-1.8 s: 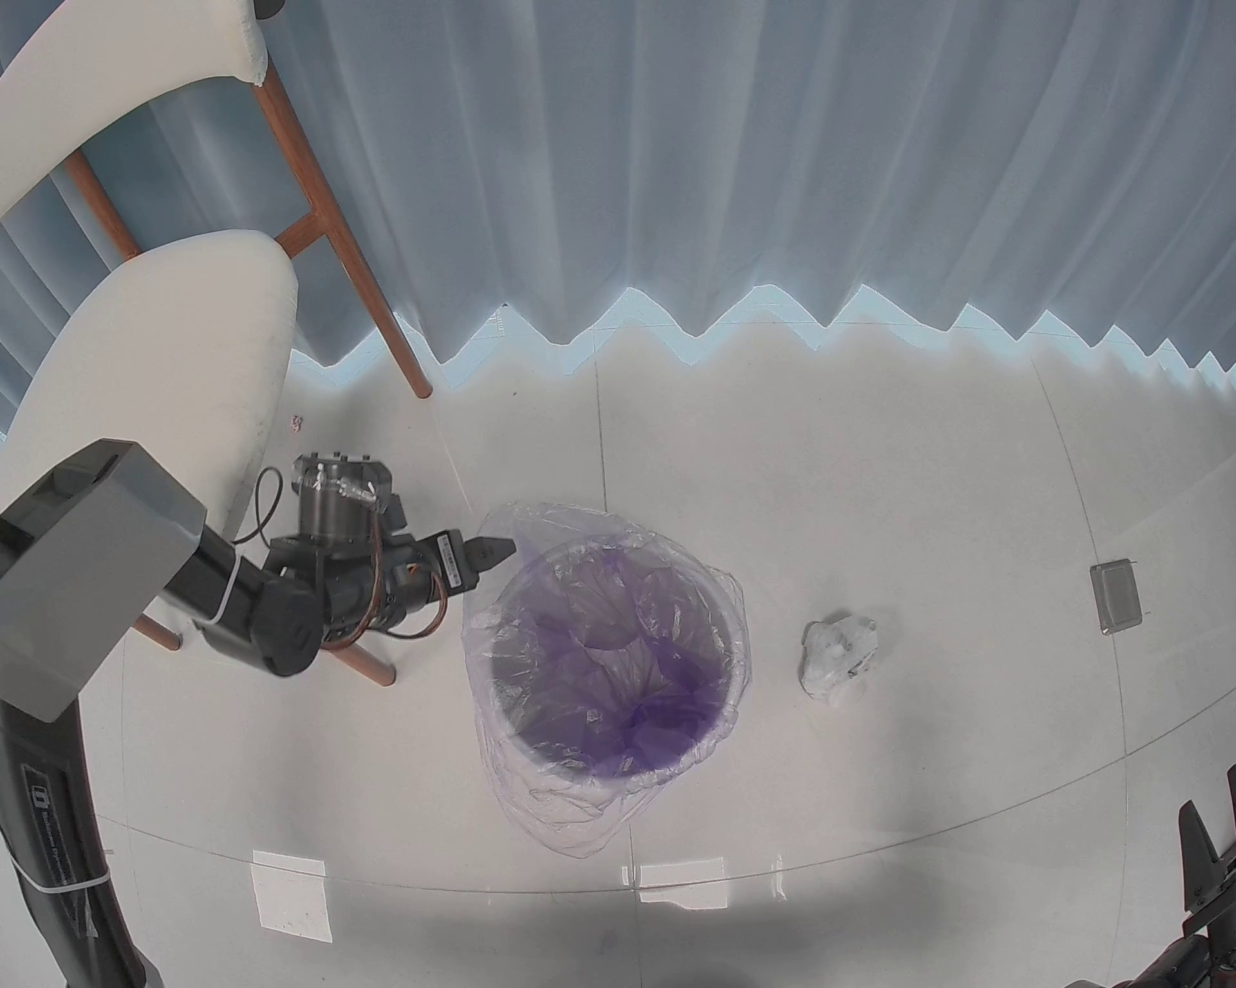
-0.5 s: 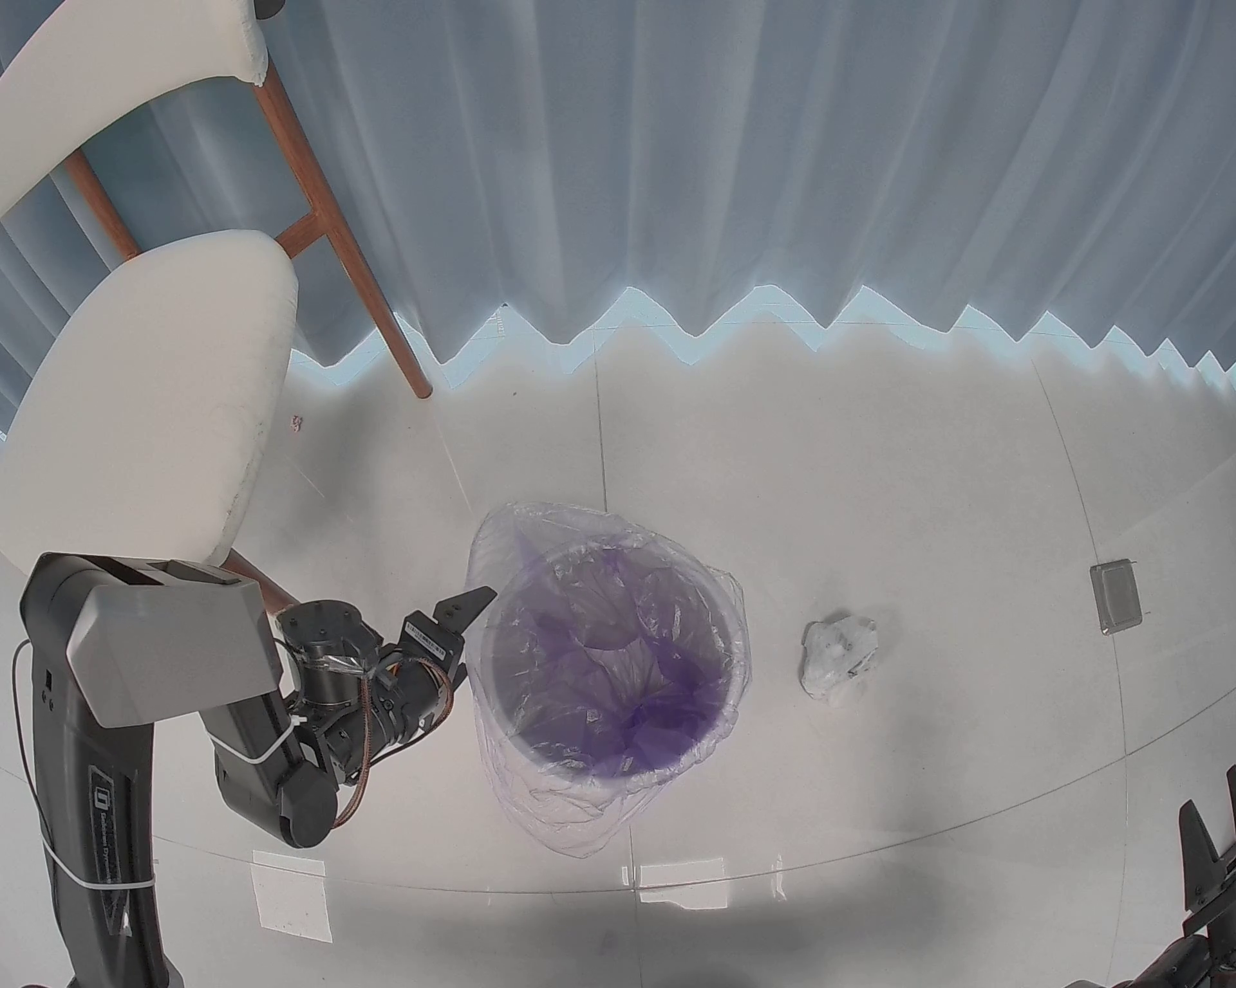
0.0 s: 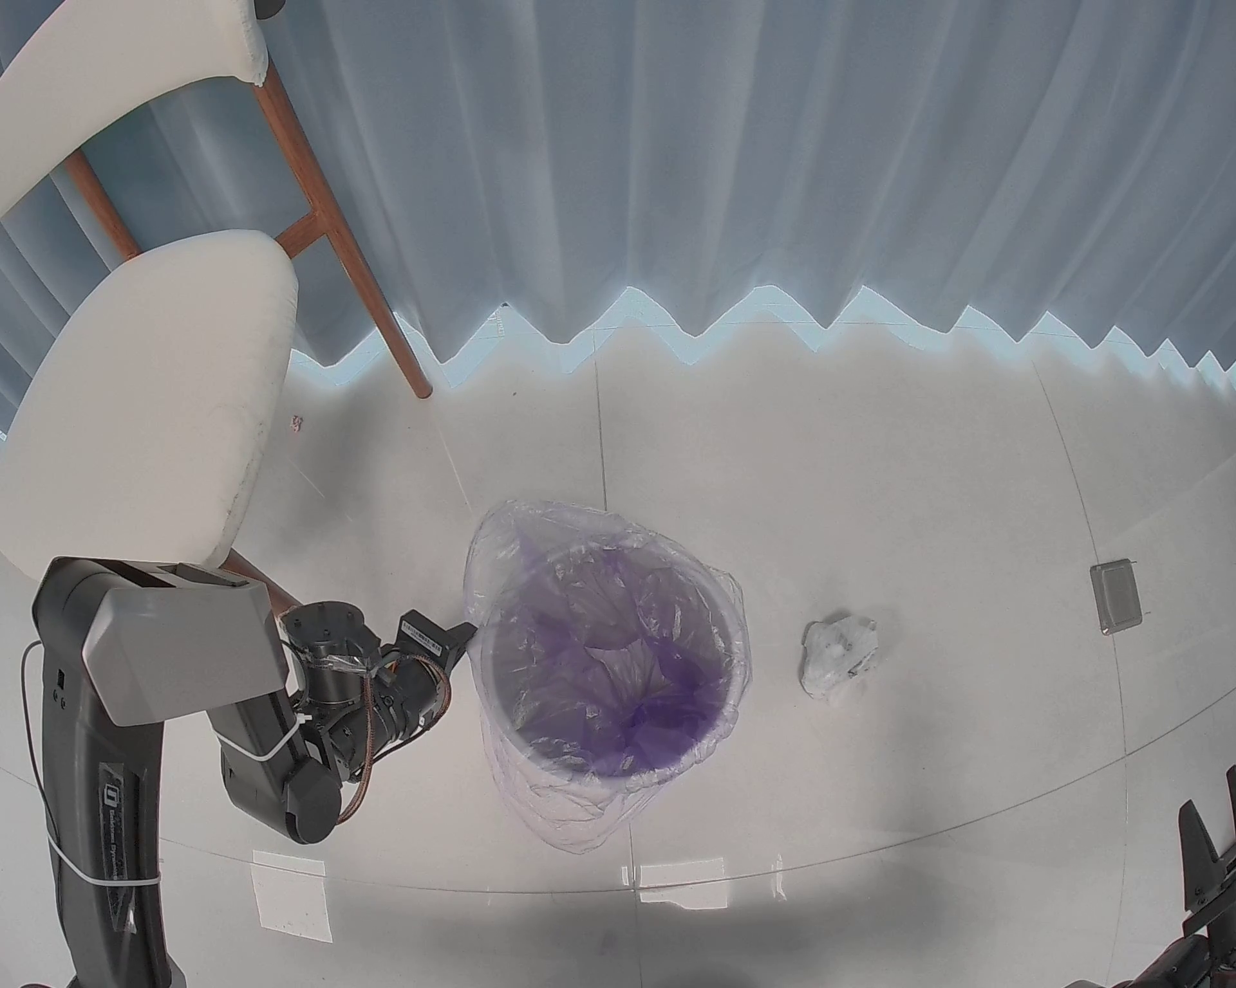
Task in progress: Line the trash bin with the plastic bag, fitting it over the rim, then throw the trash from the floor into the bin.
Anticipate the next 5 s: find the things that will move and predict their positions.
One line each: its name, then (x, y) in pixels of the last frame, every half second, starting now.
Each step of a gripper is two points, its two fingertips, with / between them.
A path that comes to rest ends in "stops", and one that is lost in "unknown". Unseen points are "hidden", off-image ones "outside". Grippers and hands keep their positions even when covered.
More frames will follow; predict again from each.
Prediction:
robot's left gripper: (471, 628)/(472, 624) (460, 647)/(461, 644) (455, 665)/(458, 663) (441, 697)/(491, 647) (380, 743)/(437, 689) (311, 694)/(364, 630) (177, 603)/(238, 563) (85, 628)/(152, 629) (84, 807)/(164, 844) (77, 833)/(159, 878) (56, 831)/(140, 869)
robot's right gripper: (1182, 813)/(1225, 778) (1182, 813)/(1225, 778) (1182, 813)/(1225, 778) (1182, 813)/(1225, 778) (1182, 813)/(1223, 780) (1177, 820)/(1220, 781) (1170, 829)/(1219, 780) (1193, 808)/(1225, 757) (1150, 696)/(1167, 684) (950, 655)/(971, 645) (799, 628)/(804, 627)

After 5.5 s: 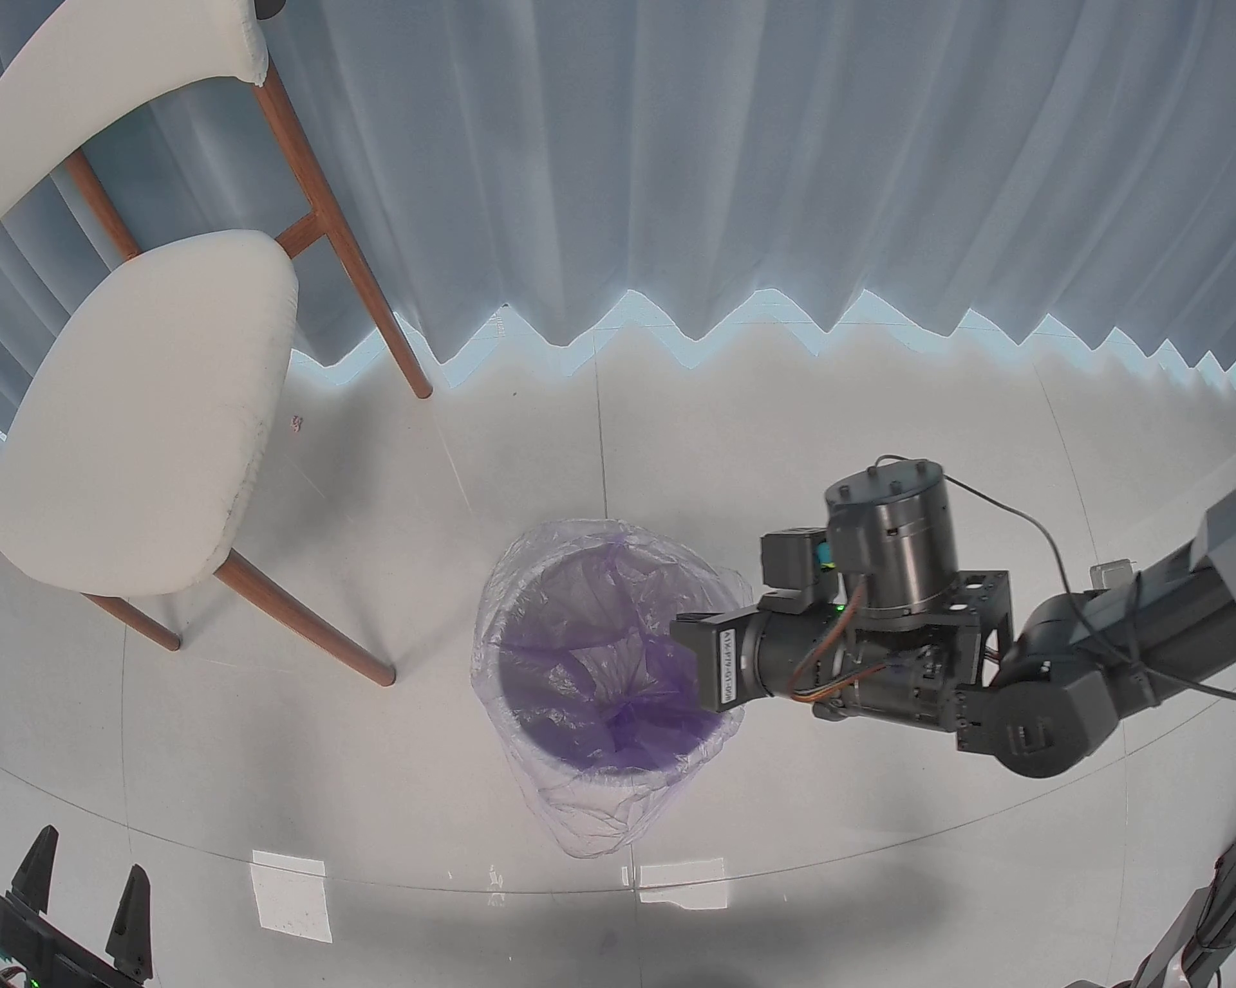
robot's right gripper: (675, 638)/(680, 636) (628, 629)/(634, 628) (621, 638)/(626, 637) (636, 622)/(641, 621) (633, 606)/(638, 605) (655, 613)/(660, 612) (621, 631)/(713, 610) (595, 634)/(689, 610) (563, 685)/(656, 651) (533, 716)/(626, 678) (569, 651)/(664, 622)

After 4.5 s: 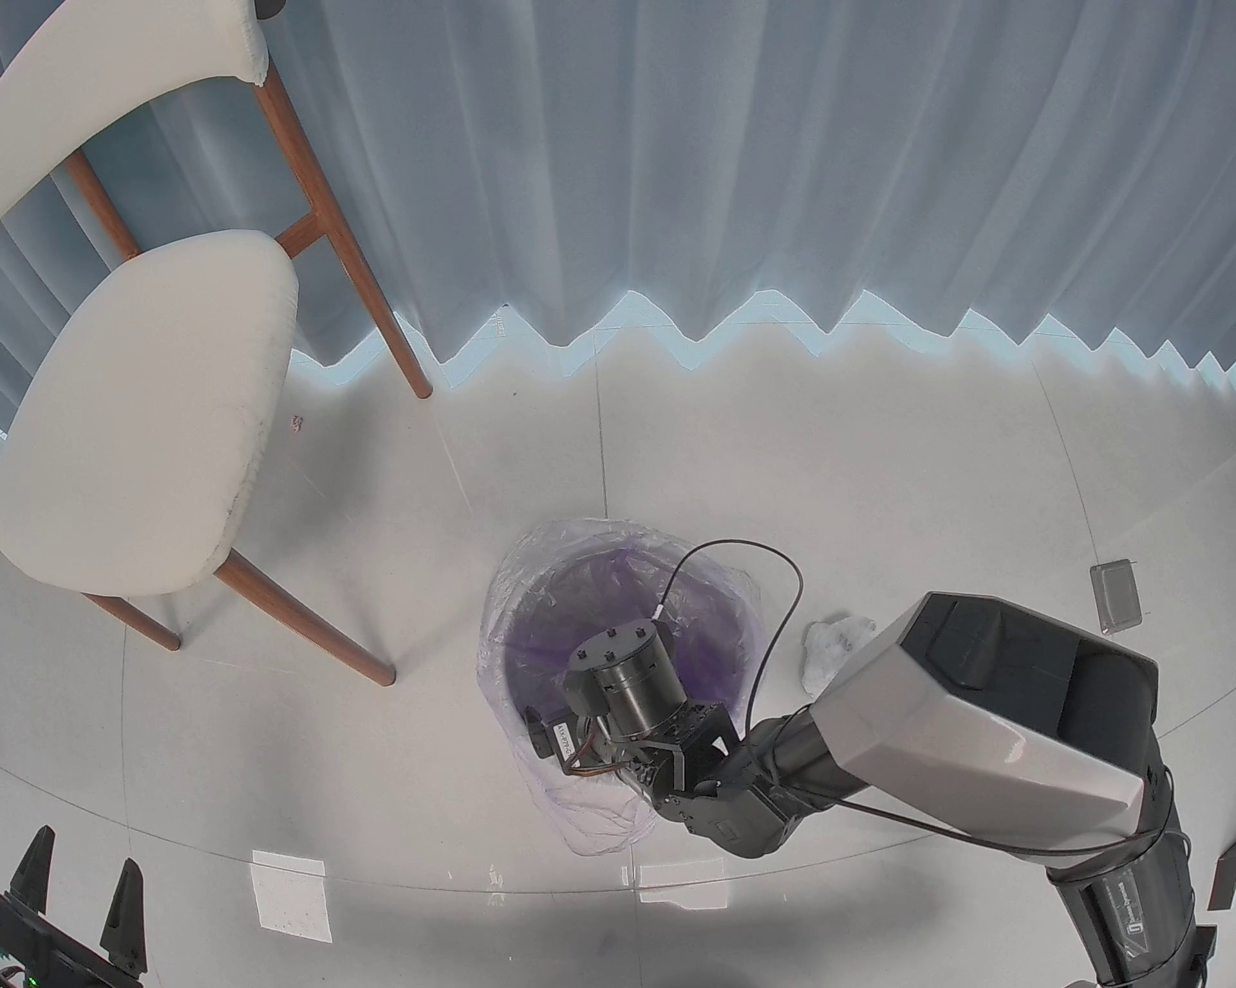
purple plastic bag: (618, 672) (614, 664) (609, 656) (616, 665) (629, 662) (639, 651) stops
round trash bin: (624, 662) (616, 650) (608, 637) (620, 650) (636, 654) (643, 645) stops
robot's left gripper: (50, 830)/(131, 864) (50, 830)/(131, 864) (50, 830)/(131, 863) (50, 830)/(131, 863) (50, 830)/(130, 863) (49, 830)/(128, 861) (49, 830)/(128, 861) (50, 830)/(131, 864) (65, 833)/(153, 881) stops
robot's right gripper: (533, 716)/(626, 678) (569, 651)/(664, 622) (524, 571)/(618, 547) (555, 611)/(647, 586) (611, 683)/(700, 651) (596, 665)/(686, 633) (676, 501)/(774, 495) (860, 449)/(936, 459) (852, 550)/(923, 552) (837, 616)/(906, 617) (824, 641)/(892, 642)

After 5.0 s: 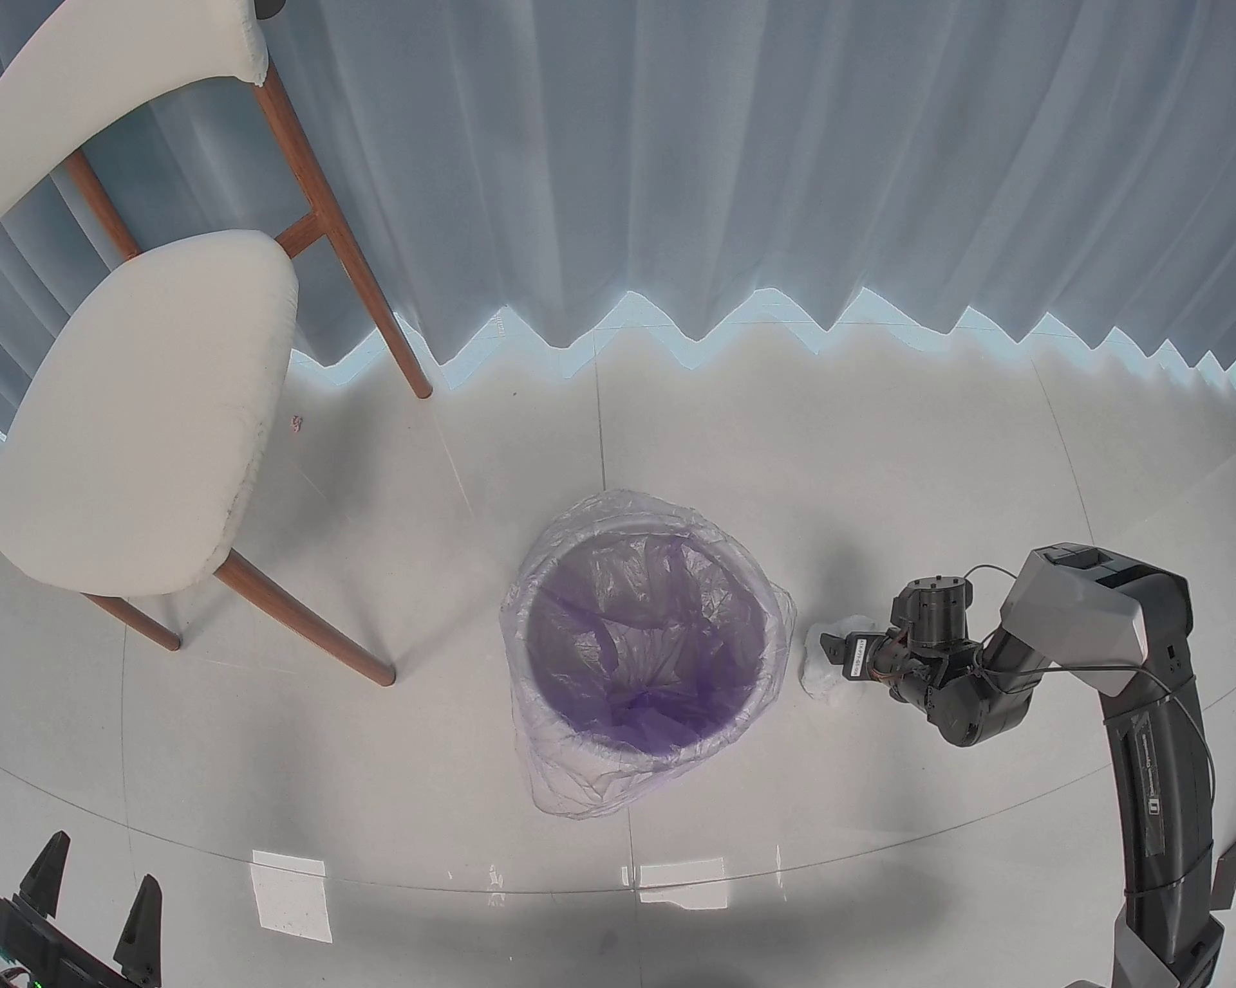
crumpled white paper: (838, 654) (833, 654) (851, 587) (874, 503) (860, 452) (718, 537) (663, 628) (655, 643) (660, 658) stops
robot's right gripper: (824, 641)/(892, 642) (846, 640)/(852, 640) (895, 591)/(900, 593) (957, 481)/(963, 484) (894, 441)/(900, 441) (741, 520)/(748, 518) (687, 621)/(694, 619) (679, 630)/(686, 627) (639, 641)/(725, 611) (720, 634)/(812, 602) (957, 602)/(1035, 574)

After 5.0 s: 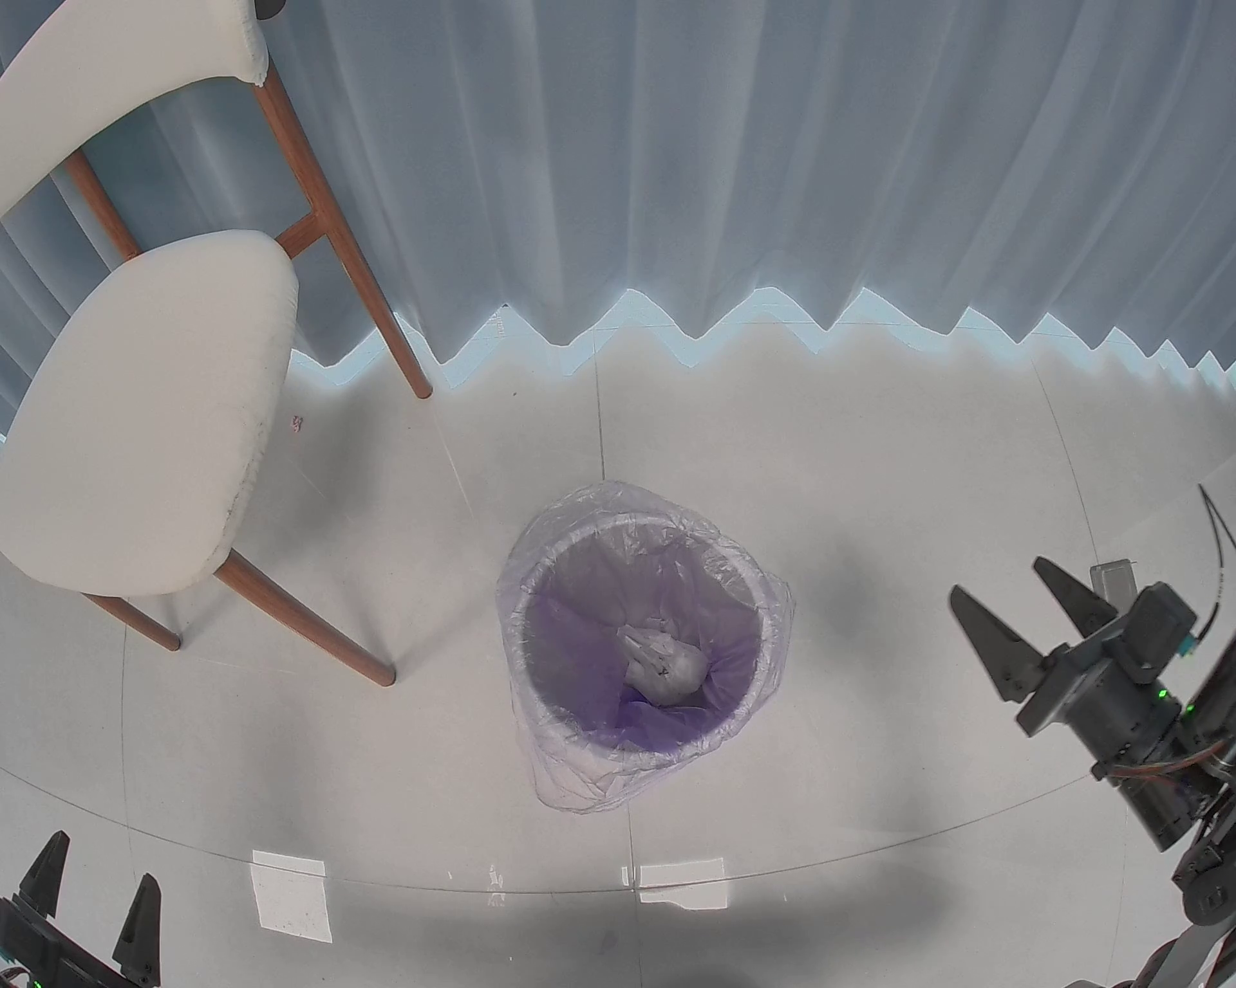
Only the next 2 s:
robot's left gripper: (65, 835)/(149, 878) (65, 835)/(149, 879) (65, 835)/(149, 879) (66, 834)/(152, 881) (82, 843)/(175, 902)
robot's right gripper: (957, 602)/(1035, 574) (1100, 634)/(1165, 605) (1096, 867)/(1162, 795) (1142, 851)/(1207, 791) (1154, 843)/(1215, 788)

